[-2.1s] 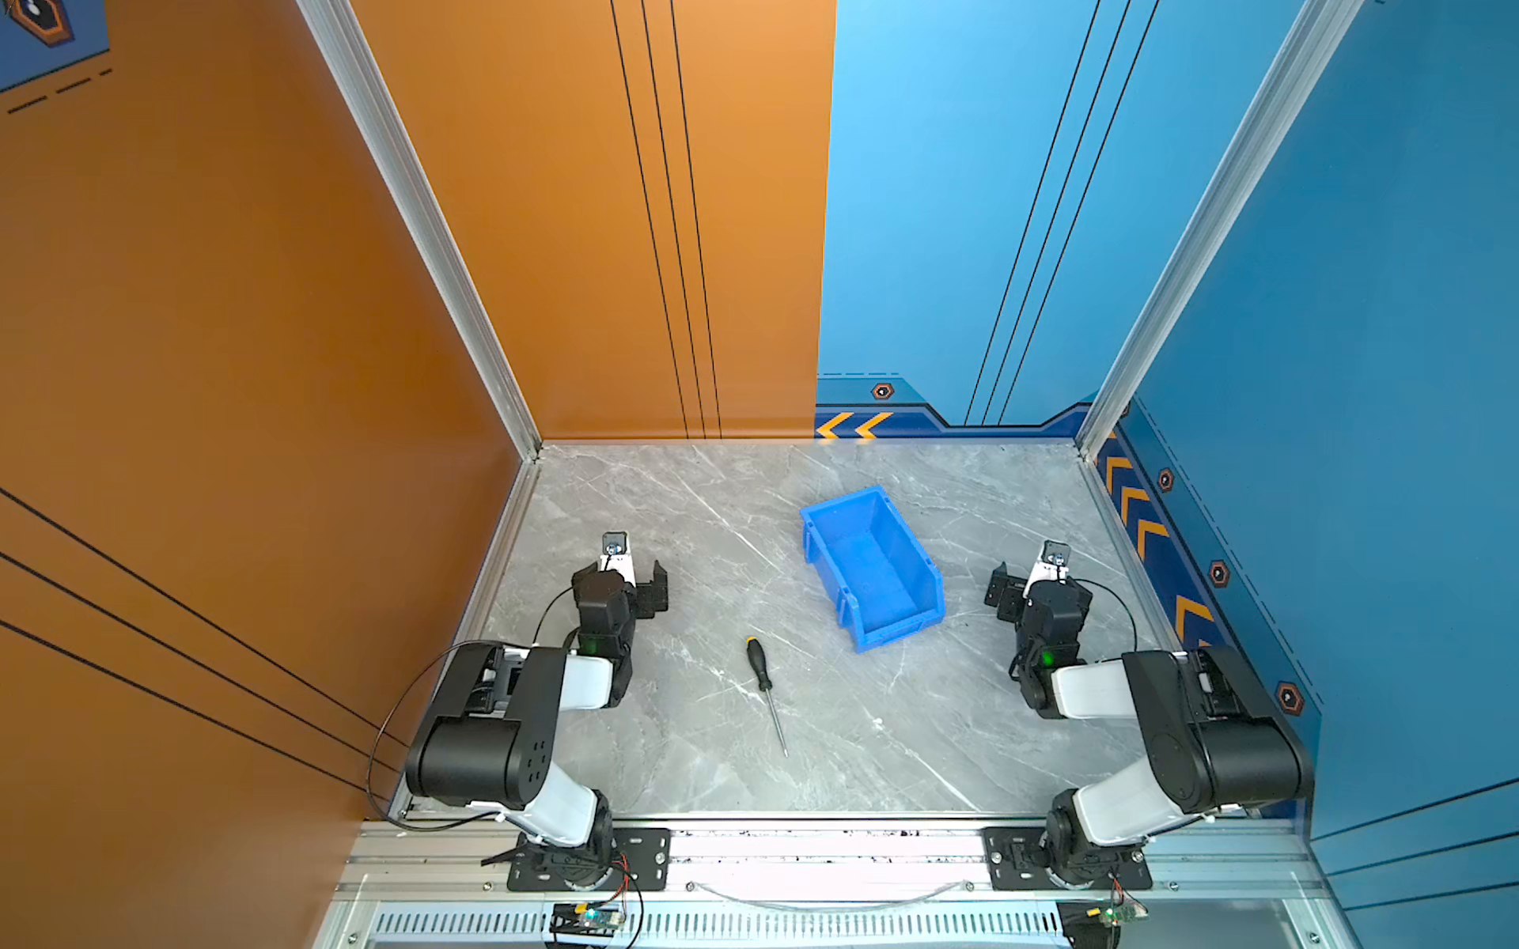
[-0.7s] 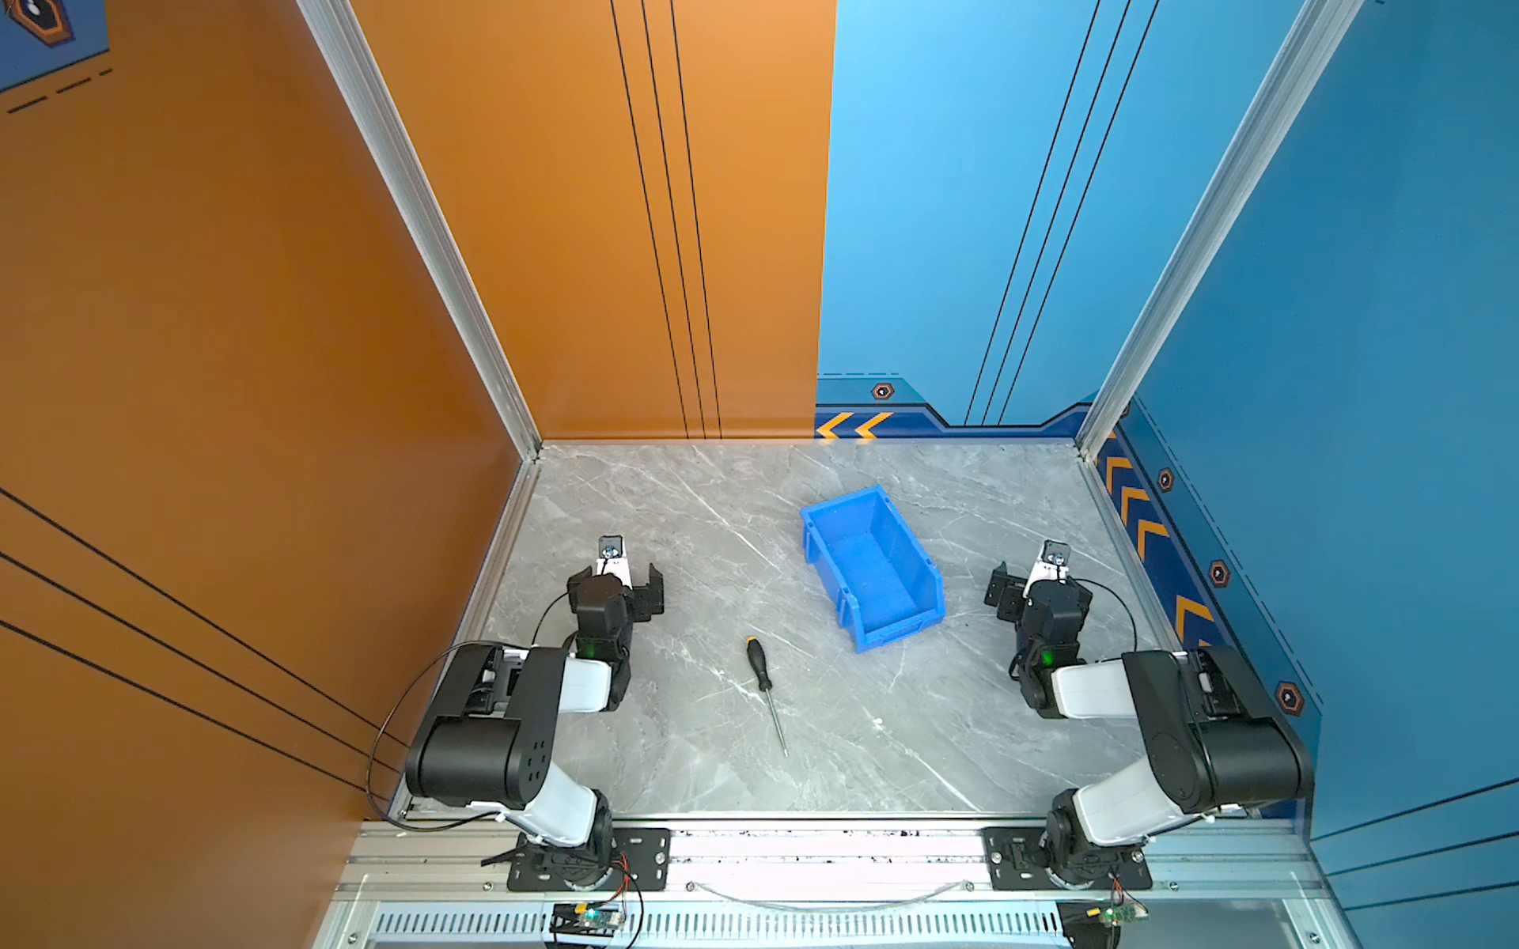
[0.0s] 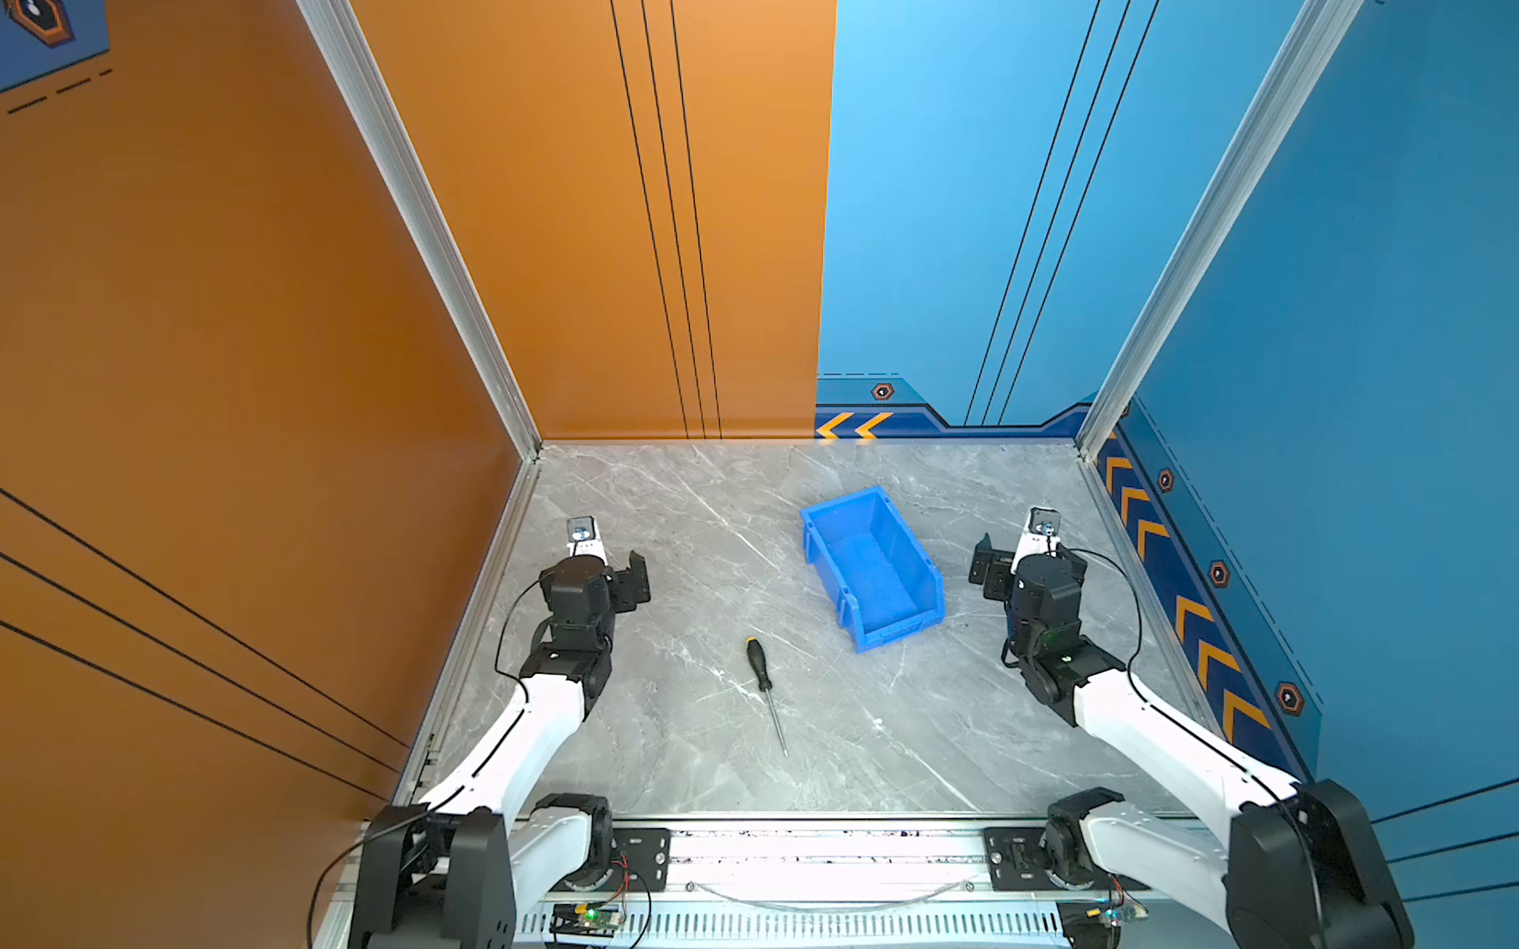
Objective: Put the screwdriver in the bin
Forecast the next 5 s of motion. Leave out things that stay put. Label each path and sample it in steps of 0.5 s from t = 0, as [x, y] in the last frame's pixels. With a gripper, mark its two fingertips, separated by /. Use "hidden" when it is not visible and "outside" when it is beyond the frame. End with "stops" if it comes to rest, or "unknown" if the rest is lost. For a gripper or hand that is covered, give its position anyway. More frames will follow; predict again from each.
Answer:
black-handled screwdriver: [764, 686] [764, 686] [764, 686] [764, 686] [764, 686] [764, 686] [765, 687] [769, 690] [788, 669] [819, 611] [856, 569]
left gripper: [553, 565]/[636, 555] [592, 573]/[671, 575] [666, 591]/[731, 603] [722, 615]/[780, 620] [733, 664]/[787, 652] [740, 672]/[774, 666] [747, 674]/[769, 669] [752, 674]/[771, 669] [773, 653]/[792, 648] [805, 590]/[824, 586] [840, 549]/[859, 544]
right gripper: [983, 539]/[1066, 548] [916, 566]/[992, 557] [870, 618]/[936, 592] [864, 660]/[928, 630] [877, 662]/[942, 635] [894, 647]/[963, 626] [901, 644]/[970, 626] [907, 641]/[976, 624] [913, 634]/[982, 622] [918, 629]/[988, 618] [927, 622]/[999, 614]

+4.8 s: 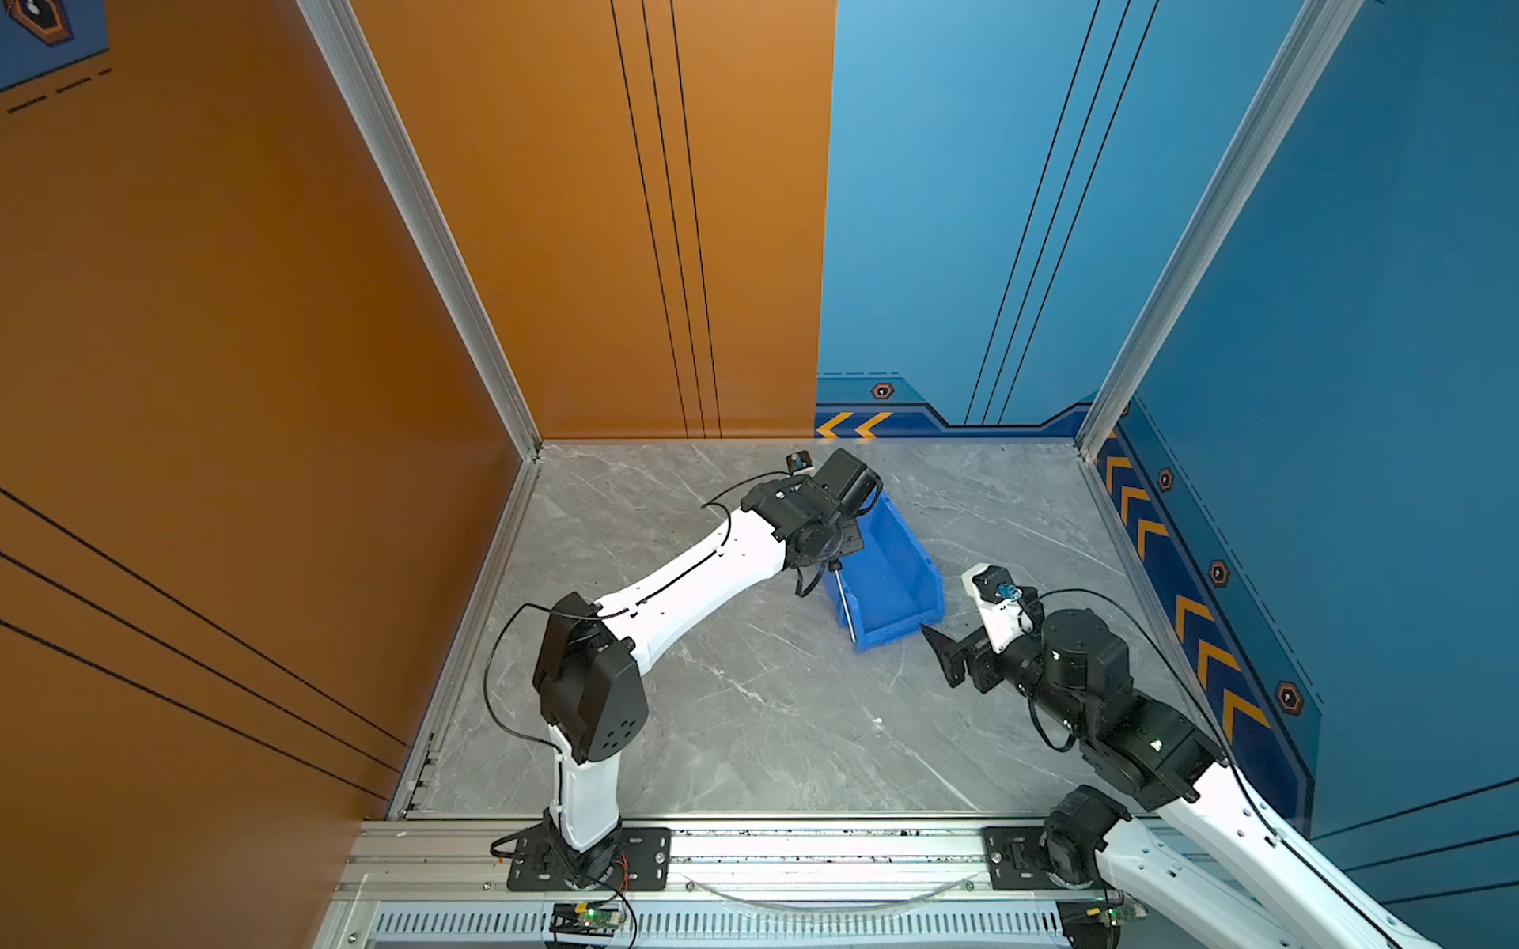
black-handled screwdriver: [838, 579] [876, 558] stops
left gripper: [824, 558]/[843, 553] [859, 539]/[878, 534] [857, 544]/[875, 539] [855, 550]/[872, 544] [852, 558]/[868, 551] [848, 562]/[868, 555] [846, 565]/[876, 554] [847, 553]/[891, 535] [847, 518]/[901, 506] [756, 531]/[815, 527] [621, 555]/[697, 551]
right gripper: [921, 626]/[992, 617] [935, 617]/[1006, 610] [939, 616]/[1011, 610] [943, 615]/[1016, 610] [945, 614]/[1018, 610] [946, 613]/[1020, 610] [947, 612]/[1021, 610] [949, 612]/[1021, 610] [947, 603]/[1022, 596] [974, 576]/[1051, 578] [994, 576]/[1072, 585]

